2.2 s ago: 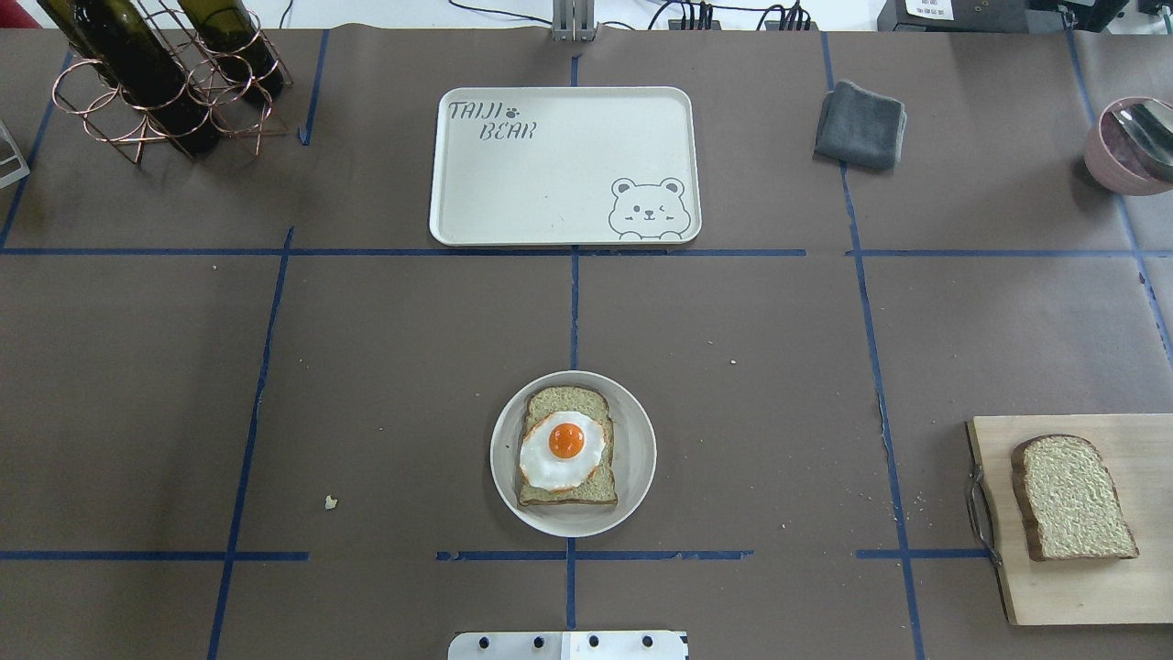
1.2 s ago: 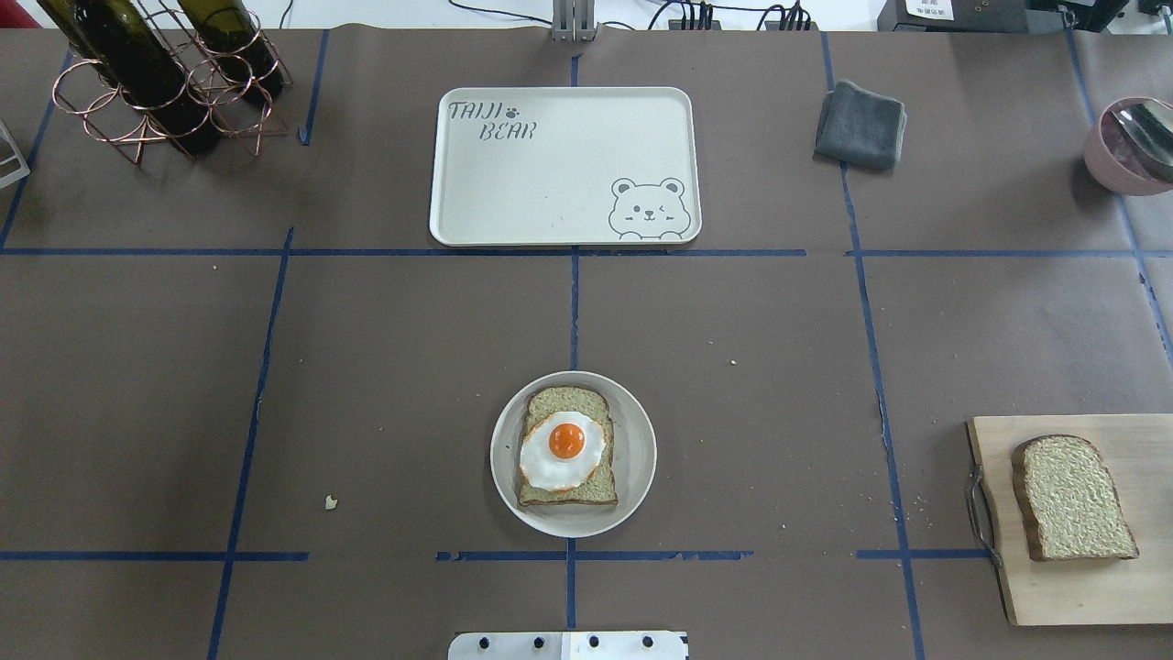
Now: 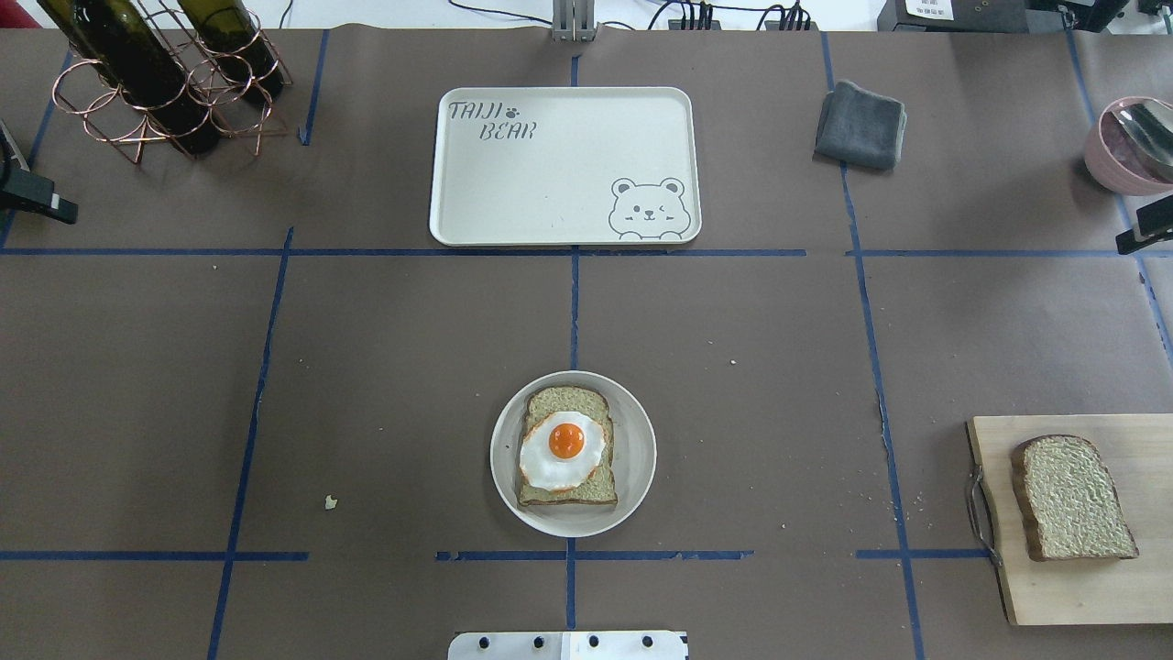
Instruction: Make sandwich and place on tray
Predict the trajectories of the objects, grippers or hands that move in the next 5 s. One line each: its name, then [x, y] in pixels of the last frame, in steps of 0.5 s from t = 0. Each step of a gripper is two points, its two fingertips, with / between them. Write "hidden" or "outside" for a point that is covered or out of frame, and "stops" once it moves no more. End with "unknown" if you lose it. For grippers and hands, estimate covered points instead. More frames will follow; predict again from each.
plain bread slice: [1072, 499] [1072, 499] [1072, 499] [1072, 499] [1072, 499] [1075, 499] [1078, 499] [1071, 499] [1024, 466] [958, 419] [838, 380]
robot's left gripper: outside/[57, 213] [130, 264]/[192, 249] [247, 285]/[308, 264] [286, 292]/[347, 267] stops
robot's right gripper: [1120, 247]/outside [1095, 327]/[1163, 329] [1100, 406]/[1165, 405] [1082, 464]/[1149, 462] [1084, 488]/[1143, 485] [1087, 496]/[1131, 494] [1100, 498]/[1112, 498] [1093, 496]/[1103, 495] [1079, 472]/[1085, 472] [999, 418]/[1002, 418] [848, 362]/[849, 362]

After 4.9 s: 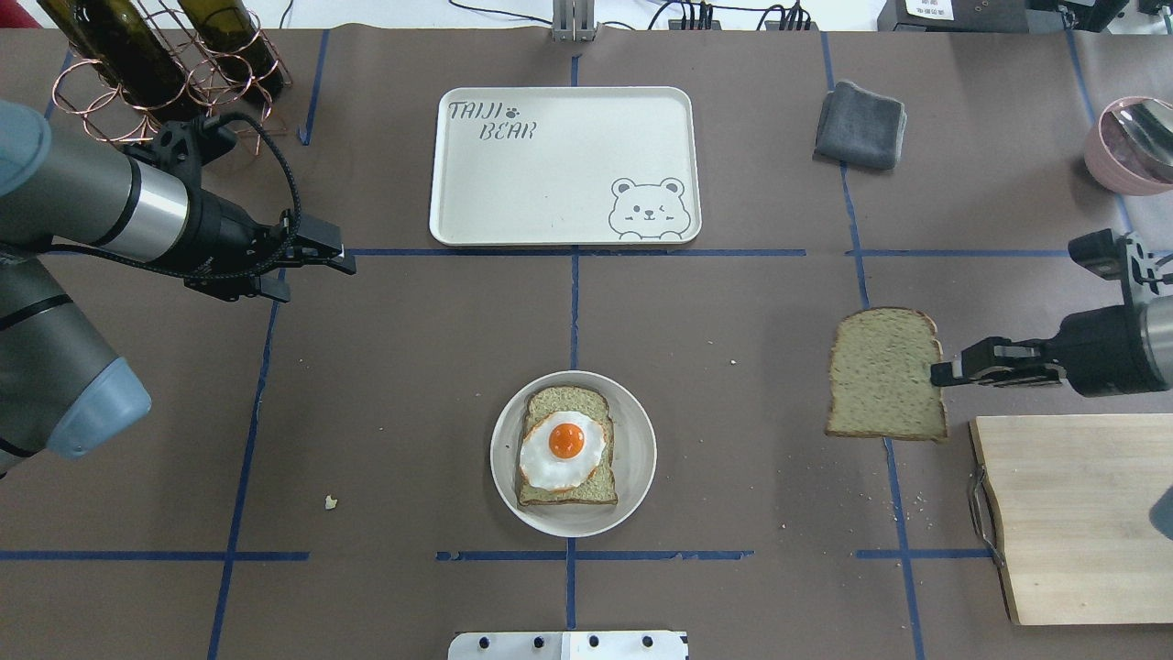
plain bread slice: [885, 374] [681, 407] [592, 450] [574, 453] [564, 452] stops
robot's left gripper: [284, 291]/[345, 266] [282, 291]/[344, 266] [281, 293]/[343, 268] [275, 294]/[337, 269] [277, 296]/[339, 272] [331, 343]/[393, 320] [399, 417]/[458, 396] [451, 454]/[502, 440] [469, 477]/[505, 468] [478, 480]/[509, 473] [488, 479]/[501, 475]
robot's right gripper: [887, 365]/[888, 366] [722, 408]/[724, 409] [628, 454]/[630, 454] [602, 455]/[605, 456] [599, 445]/[616, 448] [631, 383]/[689, 398] [695, 372]/[765, 378] [720, 372]/[793, 372] stops

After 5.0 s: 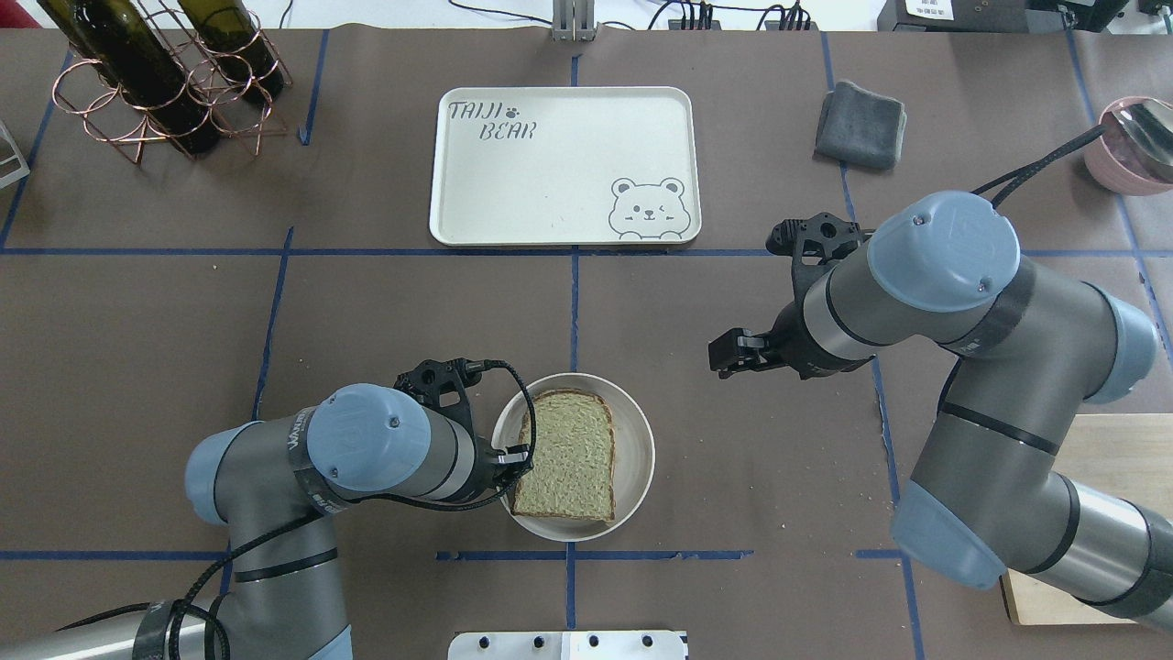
plain bread slice: [565, 457] [587, 453] [580, 411] [562, 337] [554, 264] [572, 210] [574, 178] [571, 151] [570, 137] stops
round white plate: [572, 457] [591, 453] [584, 413] [567, 342] [559, 270] [573, 217] [570, 184] [562, 156] [559, 143] stops
bread slice with fried egg: [565, 451] [584, 449] [577, 409] [560, 338] [552, 268] [569, 215] [568, 184] [563, 157] [561, 145] stops
robot's left gripper: [490, 478]/[501, 476] [509, 467]/[513, 466] [519, 461]/[522, 460] [496, 390]/[499, 387] [490, 288]/[492, 286] [518, 233]/[520, 230] [519, 194]/[521, 191] [524, 190]/[526, 186] [509, 206]/[522, 181] [439, 252]/[475, 211] [307, 231]/[376, 198]
robot's right gripper: [722, 372]/[795, 372] [733, 364]/[806, 366] [762, 355]/[835, 354] [821, 329]/[894, 327] [966, 302]/[1039, 284] [1073, 275]/[1144, 250] [1107, 269]/outside [1109, 268]/outside [1109, 267]/outside [1122, 260]/outside outside

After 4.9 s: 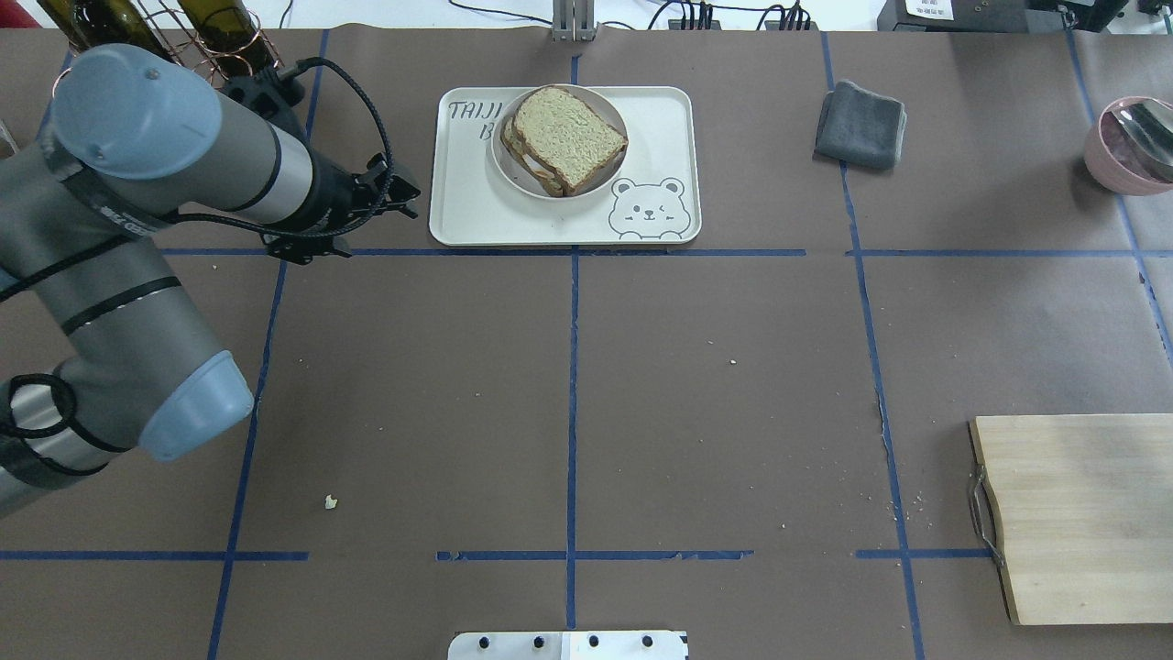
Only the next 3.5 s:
robot's left gripper: [344, 243]/[402, 209] [139, 172]/[227, 162] outside outside outside outside stops

